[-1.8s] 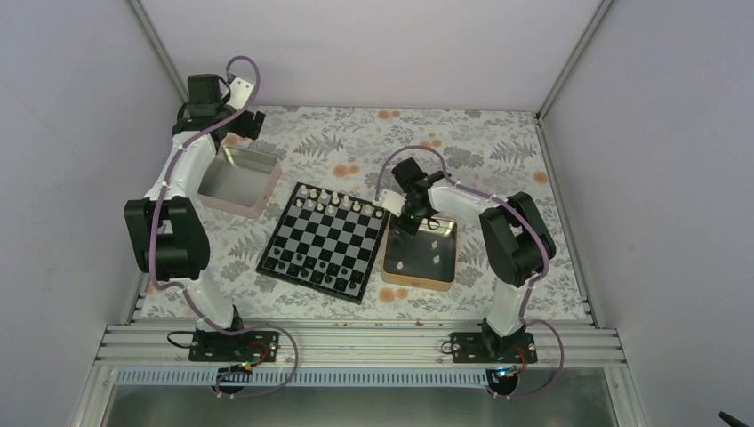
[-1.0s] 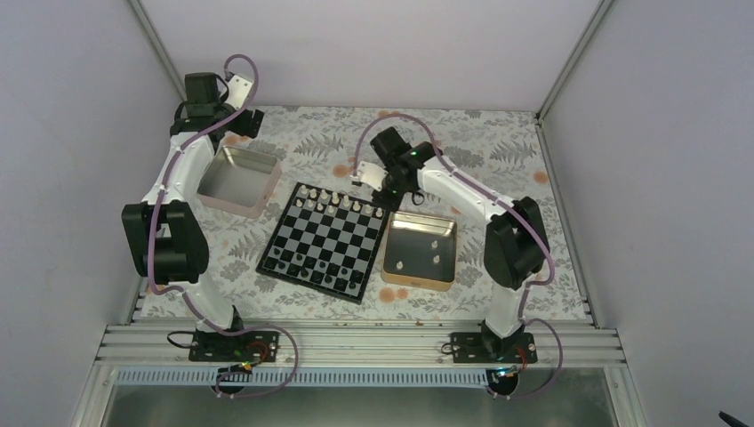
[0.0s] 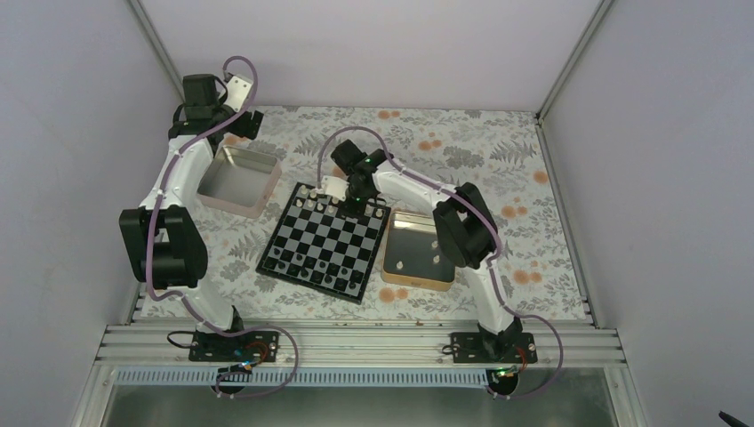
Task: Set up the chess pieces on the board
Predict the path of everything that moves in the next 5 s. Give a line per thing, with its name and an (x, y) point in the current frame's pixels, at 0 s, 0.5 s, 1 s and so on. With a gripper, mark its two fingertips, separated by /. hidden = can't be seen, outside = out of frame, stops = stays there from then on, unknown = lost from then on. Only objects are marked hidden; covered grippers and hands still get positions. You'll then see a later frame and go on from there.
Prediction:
robot's right gripper: (344, 214)/(344, 212) (341, 214)/(341, 212) (341, 212)/(341, 211) (340, 213)/(342, 209) (345, 206)/(348, 199) (420, 231)/(426, 220) (405, 264)/(410, 249) (400, 273)/(404, 259) (399, 270)/(401, 264) (399, 256)/(400, 253) (381, 220)/(382, 217)

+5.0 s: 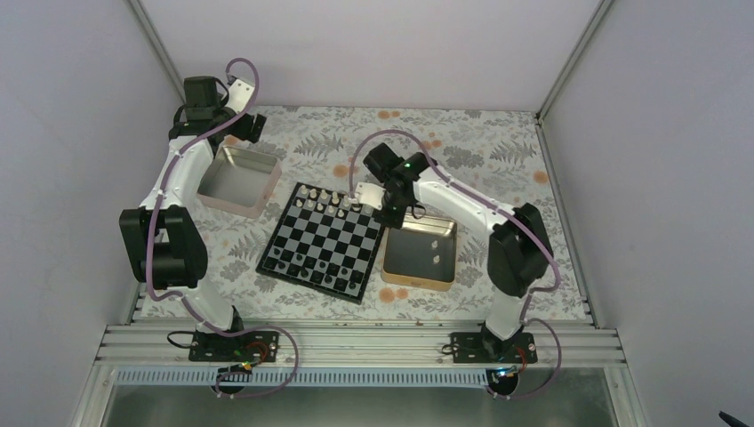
robot's right gripper: (383, 221)/(384, 218) (359, 212)/(360, 209) (355, 218)/(356, 215) (353, 218)/(354, 215) (352, 216)/(353, 211) (358, 215)/(360, 208) (417, 231)/(421, 224) (430, 242)/(434, 234) (434, 243)/(439, 234) (435, 247)/(438, 242) (427, 229)/(428, 227)

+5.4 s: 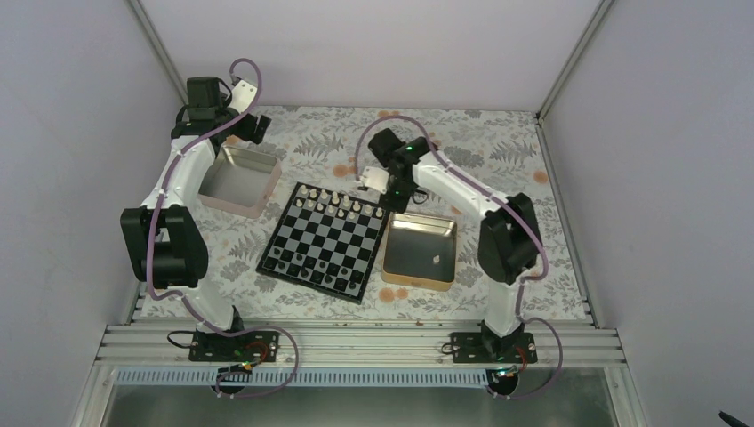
robot's right gripper: (390, 205)/(391, 203) (367, 216)/(367, 214) (365, 219)/(365, 218) (364, 220)/(365, 215) (377, 209)/(379, 201) (428, 243)/(432, 234) (434, 258)/(439, 247) (436, 262)/(441, 252) (438, 259)/(439, 256) (433, 233)/(434, 231) (392, 207)/(393, 205)

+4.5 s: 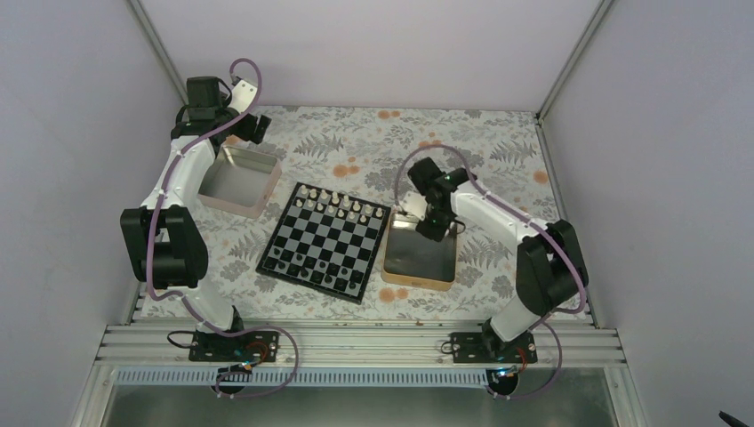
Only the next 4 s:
robot's right gripper: (432, 231)/(433, 229) (391, 207)/(391, 205) (377, 217)/(377, 215) (373, 222)/(374, 221) (374, 223)/(374, 221) (374, 224)/(376, 216) (386, 178)/(403, 144) (434, 140)/(464, 115) (434, 139)/(464, 113)

